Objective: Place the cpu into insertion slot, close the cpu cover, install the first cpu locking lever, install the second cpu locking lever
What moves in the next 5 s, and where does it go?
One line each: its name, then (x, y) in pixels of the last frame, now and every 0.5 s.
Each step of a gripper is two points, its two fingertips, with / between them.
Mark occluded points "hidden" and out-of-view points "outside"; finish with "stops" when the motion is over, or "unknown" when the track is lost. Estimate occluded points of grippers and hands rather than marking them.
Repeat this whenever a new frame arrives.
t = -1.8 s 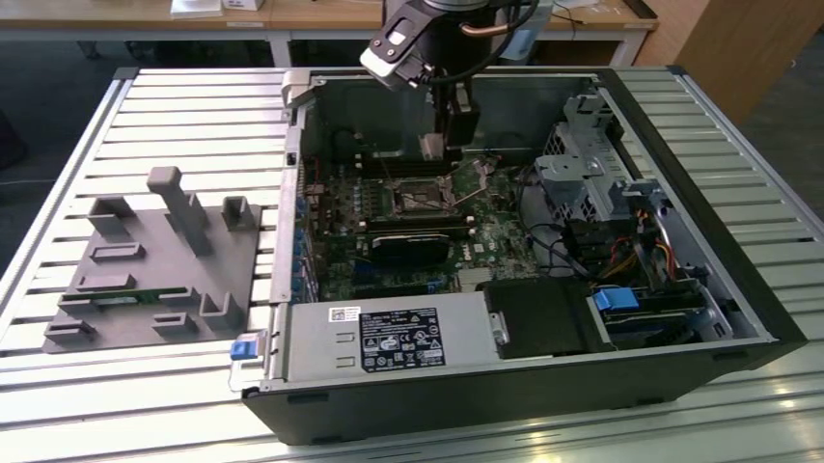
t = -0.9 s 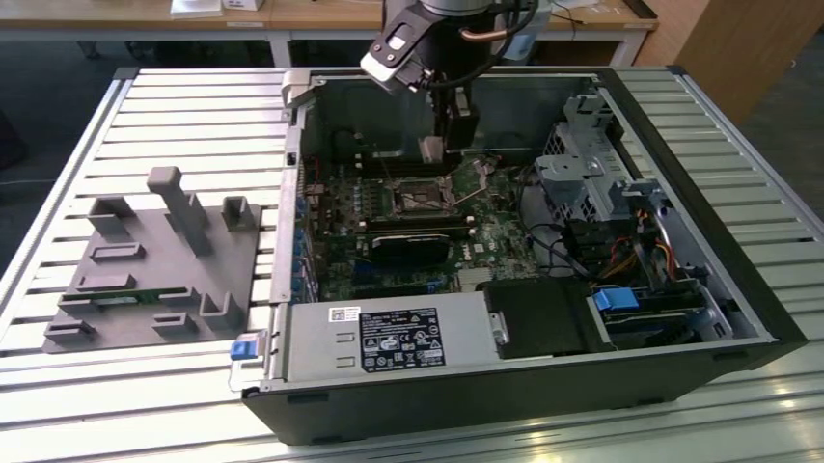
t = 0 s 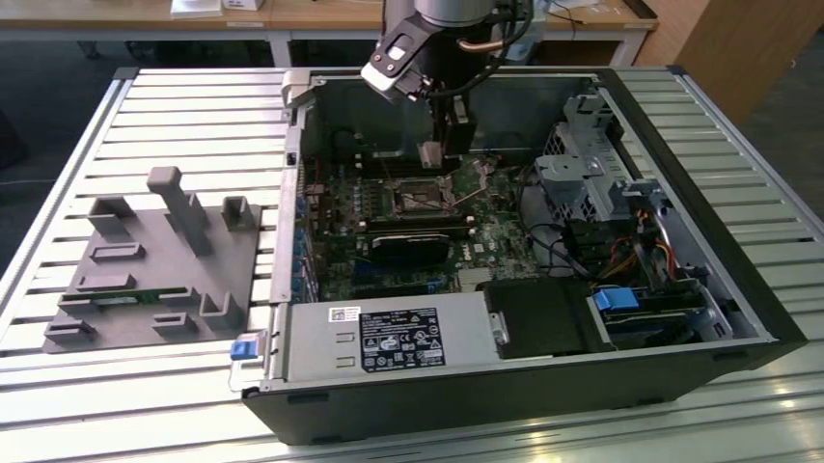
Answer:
silver CPU chip: (436, 154) (436, 157) (435, 159) (435, 160) (435, 161) (434, 163) (433, 165) (432, 168) stops
gripper: (448, 177)/(441, 153) (447, 180)/(440, 157) (447, 181)/(440, 158) (447, 182)/(440, 158) (446, 183)/(440, 159) (446, 185)/(440, 161) (446, 186)/(439, 163) (444, 190)/(438, 166) stops

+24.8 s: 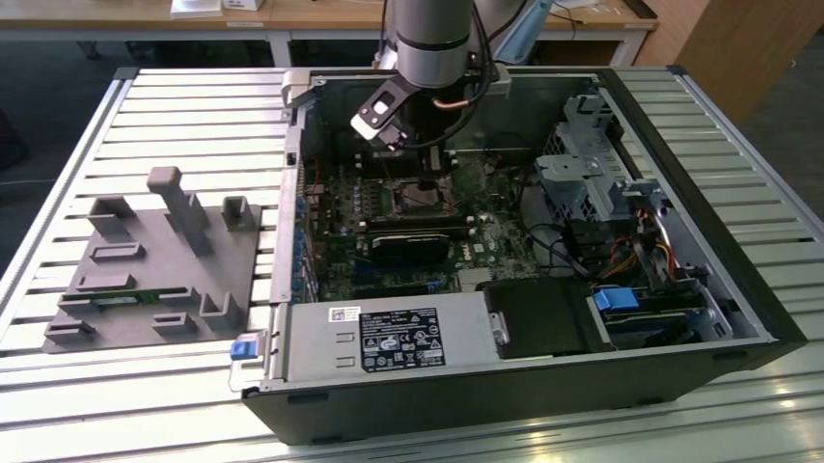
gripper: (427, 195)/(427, 195) (427, 192)/(427, 192) (428, 189)/(428, 188) (429, 183)/(429, 183) (431, 182)/(431, 181) (435, 181)/(435, 181) (436, 180)/(436, 179) (437, 180)/(437, 179) (440, 179)/(440, 179) stops

